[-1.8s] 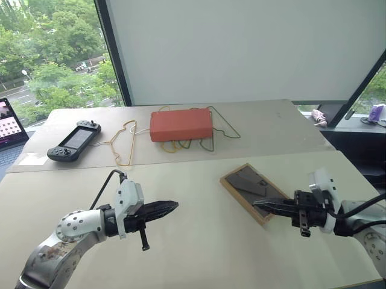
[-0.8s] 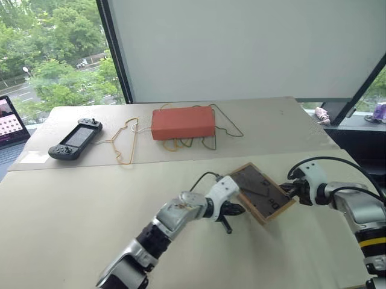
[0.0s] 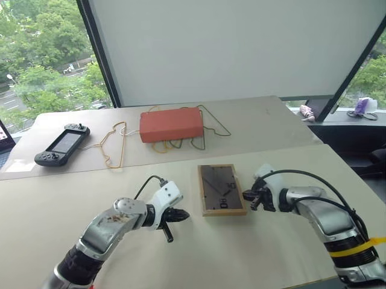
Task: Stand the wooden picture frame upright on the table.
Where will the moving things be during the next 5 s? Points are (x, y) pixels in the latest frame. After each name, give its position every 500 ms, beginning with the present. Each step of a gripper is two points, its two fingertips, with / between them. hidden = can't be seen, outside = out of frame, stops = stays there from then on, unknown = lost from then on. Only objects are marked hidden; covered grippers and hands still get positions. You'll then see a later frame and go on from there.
wooden picture frame: (221, 190) (208, 189) (204, 188) (202, 188) (193, 194) (180, 203) (188, 203) (190, 205) (191, 206) (189, 206) (187, 207)
left gripper: (189, 214)/(189, 216) (182, 220)/(182, 222) (176, 207)/(176, 208) (178, 192)/(178, 194) (171, 200)/(171, 202) (155, 217)/(155, 220) (164, 223)/(164, 226) (163, 232)/(163, 234) (159, 204)/(162, 218) (165, 198)/(165, 221) (173, 200)/(168, 229)
right gripper: (242, 193)/(242, 195) (228, 199)/(228, 201) (223, 200)/(223, 202) (221, 198)/(221, 200) (213, 202)/(213, 204) (202, 212)/(202, 214) (209, 207)/(209, 209) (219, 205)/(219, 207) (230, 203)/(230, 205) (223, 205)/(223, 207) (210, 207)/(210, 209)

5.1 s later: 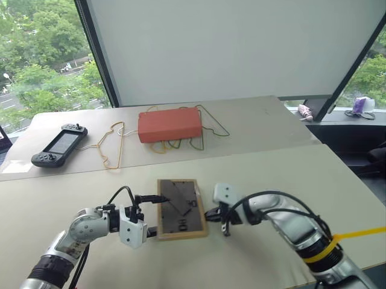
wooden picture frame: (180, 208) (179, 205) (178, 203) (180, 205) (182, 208) (182, 205) (183, 207) (185, 200) (181, 196) (182, 194) (184, 191)
left gripper: (170, 199)/(166, 229) (169, 201)/(165, 221) (169, 203)/(165, 217) (171, 207)/(167, 217) (174, 211)/(170, 217) (173, 208)/(169, 214) (175, 211)/(171, 216) (177, 204)/(173, 210) (174, 201)/(169, 207) (174, 199)/(170, 206) (177, 195)/(173, 203)
right gripper: (204, 215)/(204, 217) (202, 219)/(202, 221) (200, 218)/(200, 220) (198, 200)/(198, 202) (195, 182)/(195, 184) (188, 190)/(189, 191) (178, 193)/(179, 194) (169, 197)/(169, 199) (224, 185)/(221, 202) (217, 177)/(215, 202) (193, 188)/(198, 207)

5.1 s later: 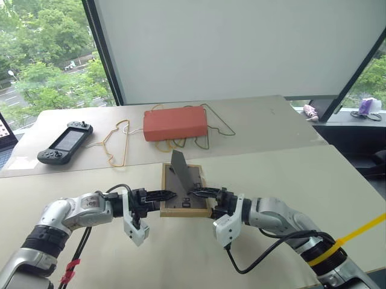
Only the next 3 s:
wooden picture frame: (184, 190) (186, 182) (223, 152) (214, 183) stops
left gripper: (177, 194)/(173, 203) (177, 183)/(174, 197) (158, 168)/(171, 193) (166, 173)/(180, 197) (168, 171)/(182, 196) (146, 177)/(165, 188) (134, 181)/(155, 183)
right gripper: (190, 191)/(195, 208) (196, 182)/(198, 195) (234, 151)/(231, 163) (226, 175)/(223, 181) (236, 176)/(230, 184) (263, 187)/(246, 190) (277, 194)/(253, 194)

